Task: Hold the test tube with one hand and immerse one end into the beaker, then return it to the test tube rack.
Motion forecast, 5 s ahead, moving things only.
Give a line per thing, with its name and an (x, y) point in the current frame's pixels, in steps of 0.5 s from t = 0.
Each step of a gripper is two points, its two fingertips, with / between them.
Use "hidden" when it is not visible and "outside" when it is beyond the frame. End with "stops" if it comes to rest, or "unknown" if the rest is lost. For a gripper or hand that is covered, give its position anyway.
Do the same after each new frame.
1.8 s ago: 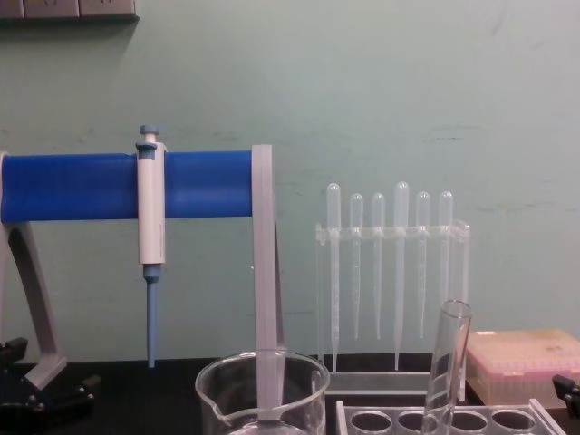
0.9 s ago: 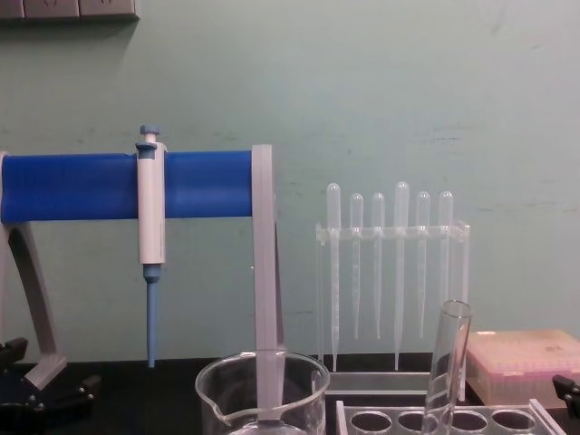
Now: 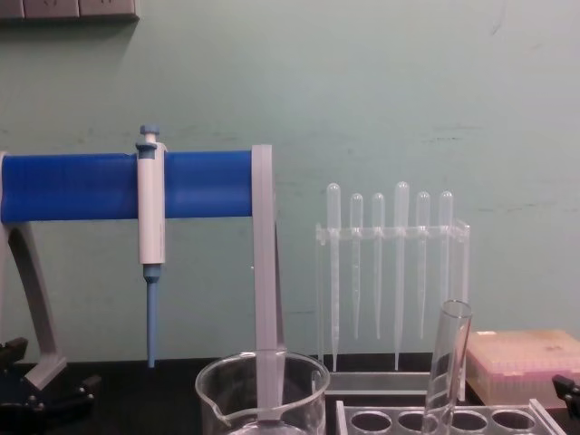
glass test tube: (439, 413) (439, 413) (439, 413) (439, 413) (439, 413) (439, 413) (439, 413) (439, 413) (442, 412) (449, 407) (453, 397)
robot's right gripper: (563, 387)/outside (559, 337)/outside (568, 339)/outside outside/(572, 376) outside/(523, 356) (450, 408)/(462, 335) (417, 399)/(437, 334) (408, 397)/(431, 335) (409, 391)/(428, 338) (416, 375)/(424, 351) (420, 370)/(425, 356)

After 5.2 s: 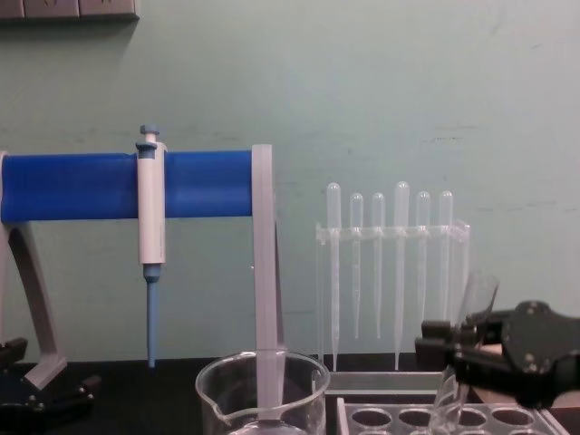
glass test tube: (454, 391) (444, 312) (447, 284) (442, 273) stops
robot's right gripper: (422, 360)/(427, 346) (417, 270)/(420, 261) (417, 242)/(419, 234) (410, 233)/(411, 225) stops

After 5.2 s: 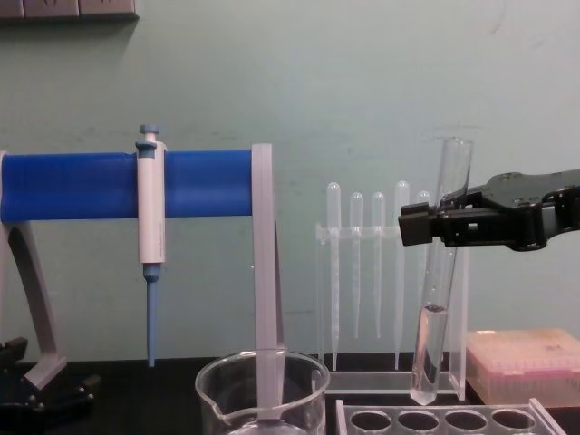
glass test tube: (440, 272) (440, 272) (440, 272) (440, 272) (440, 272) (401, 253) (352, 229) (305, 219) (273, 267) (274, 316) (271, 352)
robot's right gripper: (408, 233)/(410, 224) (409, 233)/(410, 224) (408, 233)/(410, 224) (408, 233)/(410, 224) (409, 233)/(410, 224) (409, 232)/(410, 224) (365, 188)/(367, 181) (272, 173)/(276, 166) (240, 230)/(245, 222) (239, 276)/(246, 265) (234, 320)/(240, 307)

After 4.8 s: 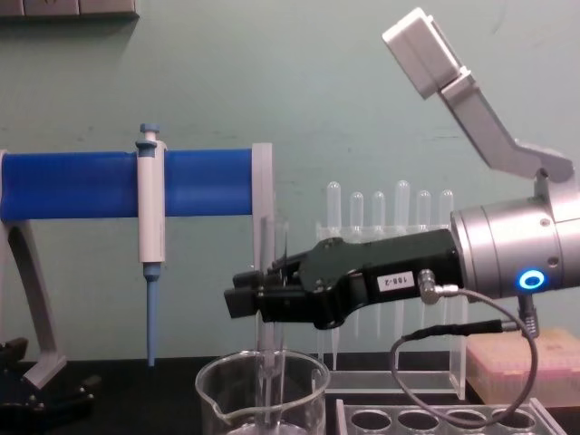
glass test tube: (271, 342) (272, 368) (275, 379) (275, 386) stops
robot's right gripper: (236, 302)/(242, 291) (237, 335)/(243, 322) (238, 348)/(244, 334) (238, 357)/(245, 343) stops

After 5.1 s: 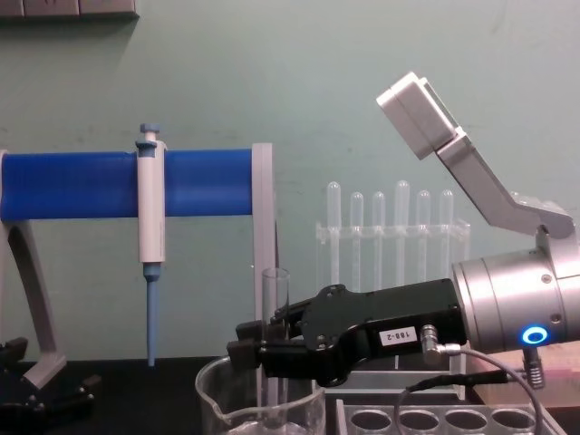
glass test tube: (275, 386) (275, 386) (275, 386) (275, 386) (275, 386) (277, 380) (288, 331) (310, 229) (376, 230) (444, 290) (445, 323)
robot's right gripper: (238, 355)/(244, 341) (238, 355)/(244, 341) (238, 355)/(244, 341) (238, 355)/(244, 341) (238, 355)/(244, 341) (238, 355)/(244, 341) (251, 300)/(258, 287) (273, 180)/(280, 170) (348, 194)/(354, 183) (411, 253)/(416, 241) (410, 285)/(416, 273)

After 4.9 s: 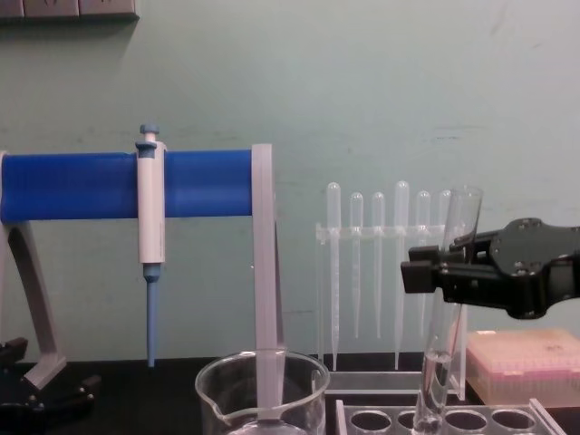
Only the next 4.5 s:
glass test tube: (445, 317) (443, 347) (441, 370) (440, 388) (440, 407) (441, 412) stops
robot's right gripper: (411, 278)/(417, 266) (410, 311)/(416, 299) (405, 342)/(411, 329) (405, 345)/(411, 331) (397, 353)/(411, 321) (395, 311)/(425, 259) (455, 215)/(513, 190) (512, 268)/outside (510, 311)/outside (509, 310)/outside

